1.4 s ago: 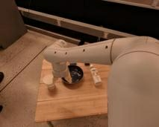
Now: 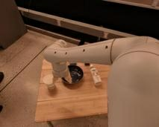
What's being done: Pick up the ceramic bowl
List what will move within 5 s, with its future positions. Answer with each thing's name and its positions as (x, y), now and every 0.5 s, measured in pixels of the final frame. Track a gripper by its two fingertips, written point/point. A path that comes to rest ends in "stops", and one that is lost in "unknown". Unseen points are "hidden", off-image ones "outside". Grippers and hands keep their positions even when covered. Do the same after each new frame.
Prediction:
robot's right gripper: (55, 83)/(71, 81) (55, 83)/(71, 81) (55, 82)/(71, 81) (52, 76)/(68, 73) (52, 75)/(68, 73) (59, 76)/(74, 74) (61, 74)/(75, 72) (58, 74)/(71, 72) (59, 74)/(71, 72) (58, 75)/(70, 73) (59, 76)/(71, 74)

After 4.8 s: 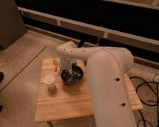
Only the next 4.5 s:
dark ceramic bowl: (72, 75) (72, 75) (71, 74) (71, 72) (72, 70) (72, 70) (70, 70) (70, 71) (69, 70) (68, 68)
robot's right gripper: (58, 75)/(71, 73) (58, 77)/(69, 74) (56, 76)/(64, 74) (62, 75)/(63, 75) (62, 72)/(63, 72) (61, 71)/(62, 71) (59, 71)/(59, 70) (58, 71)/(59, 70) (58, 70)/(59, 70) (58, 69)/(59, 68)

